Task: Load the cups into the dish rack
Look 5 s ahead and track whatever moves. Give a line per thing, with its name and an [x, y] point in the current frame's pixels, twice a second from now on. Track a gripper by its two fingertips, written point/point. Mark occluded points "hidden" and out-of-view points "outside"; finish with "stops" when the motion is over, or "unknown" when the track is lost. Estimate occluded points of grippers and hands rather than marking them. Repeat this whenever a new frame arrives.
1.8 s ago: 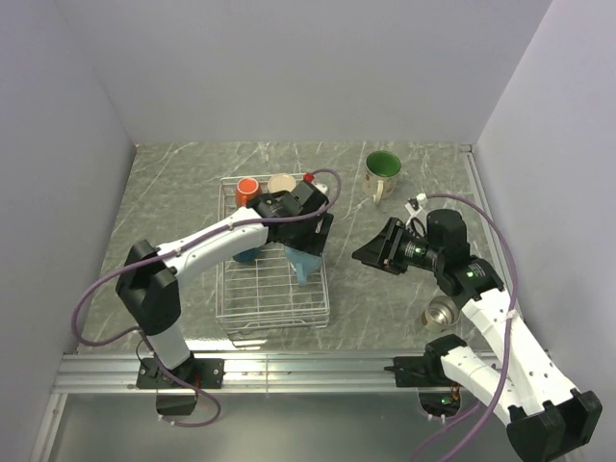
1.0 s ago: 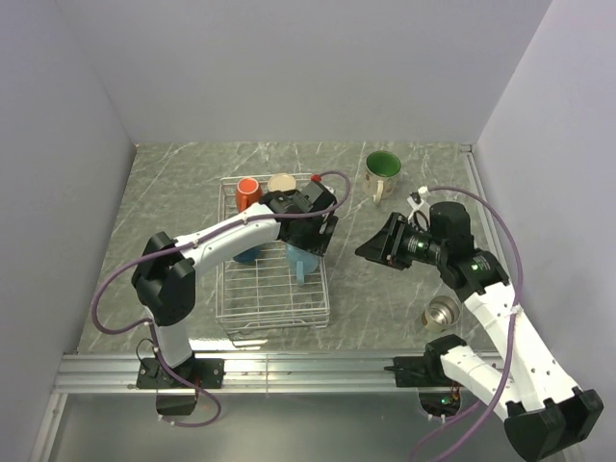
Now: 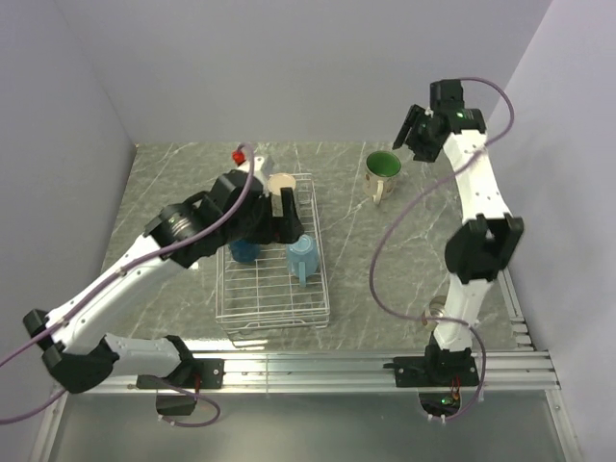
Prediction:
floral cream mug with green interior: [382, 174] [380, 174] [375, 179] [375, 183] [366, 187] [373, 180] [376, 185] [366, 182] [352, 190] [312, 199] [260, 226]
robot's left gripper: [266, 229]/[302, 230] [248, 251]/[282, 244] [233, 261]/[265, 250] [235, 260]/[267, 253] [267, 231]/[286, 235] [319, 227]/[335, 234] [336, 219]/[351, 225] [347, 212]/[355, 215] [348, 213]/[350, 213] [297, 221]/[301, 221] [240, 250]/[246, 250]
robot's right gripper: [395, 149]/[414, 158] [392, 175]/[410, 182] [392, 186]/[393, 186] [392, 191]/[393, 192] [374, 183]/[375, 184] [371, 193]/[371, 194] [373, 199]/[372, 200] [361, 201]/[361, 202] [358, 195]/[357, 197] [357, 209]/[356, 225] [363, 226]/[365, 240]

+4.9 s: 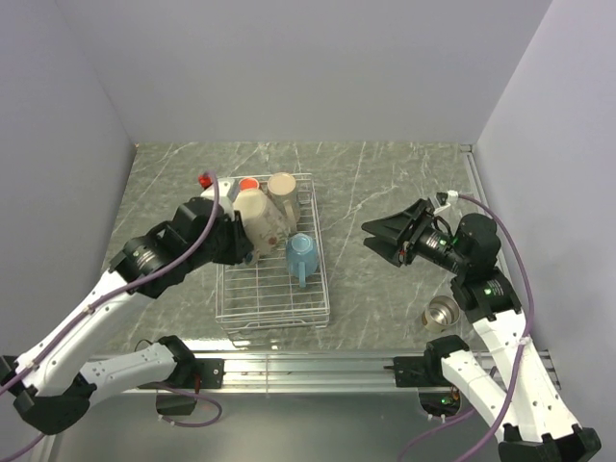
floral cream mug with green interior: [262, 221] [252, 252] [261, 262] [266, 254] [267, 242] stops
small cream steel cup with brown band: [441, 314] [441, 314] [441, 314] [441, 314] [441, 314] [441, 314] [441, 314] [441, 314] [435, 316] [401, 270] [363, 233]
dark blue mug: [245, 241] [245, 241] [245, 241] [239, 233] [235, 225] [235, 229] stops
robot's left gripper: [246, 245]/[251, 245] [233, 277]/[238, 278] [247, 280]/[252, 281] [250, 273]/[255, 274] [256, 262]/[261, 263] [249, 261]/[269, 265] [240, 239]/[271, 245] [234, 241]/[267, 247] [231, 243]/[265, 247] [232, 241]/[266, 245] [277, 240]/[297, 242]
robot's right gripper: [364, 224]/[365, 239] [362, 229]/[365, 243] [363, 232]/[366, 246] [364, 233]/[367, 247] [366, 238]/[370, 251] [378, 253]/[388, 266] [408, 273]/[423, 284] [421, 284]/[439, 297] [419, 303]/[425, 309] [410, 293]/[410, 293] [362, 212]/[362, 212]

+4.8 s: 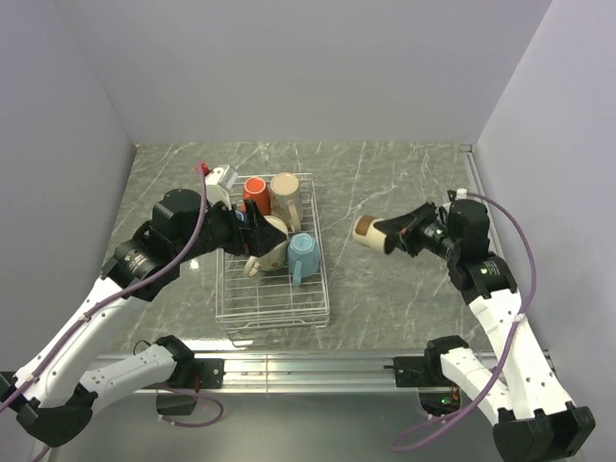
small cream steel cup with brown band: [373, 234] [344, 232] [314, 230] [303, 238] [300, 242] [274, 263] [277, 288] stops
robot's left gripper: [257, 230]/[285, 235] [297, 244]/[304, 239] [297, 237]/[300, 233] [296, 237]/[301, 233] [293, 240]/[300, 237] [255, 259]/[276, 256] [260, 282]/[285, 283] [262, 286]/[288, 289] [264, 288]/[292, 292] [255, 267]/[292, 271] [196, 225]/[230, 225]
robot's right gripper: [376, 226]/[376, 226] [339, 208]/[339, 208] [319, 220]/[319, 220] [306, 229]/[306, 229] [310, 233]/[310, 236] [350, 253]/[351, 263] [349, 260]/[350, 268] [353, 265]/[355, 273] [353, 267]/[356, 277] [352, 266]/[356, 276] [370, 265]/[378, 271]

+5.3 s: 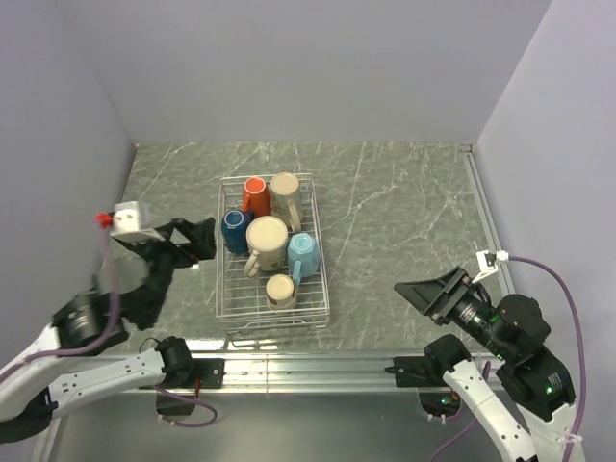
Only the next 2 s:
robot's left gripper: [174, 223]/[213, 218] [156, 230]/[193, 215] [134, 248]/[162, 226] [159, 240]/[188, 225] [164, 227]/[195, 215]
robot's right gripper: [396, 282]/[404, 288] [415, 297]/[422, 303] [426, 307]/[432, 312] [438, 317]/[444, 322] [415, 286]/[424, 292]

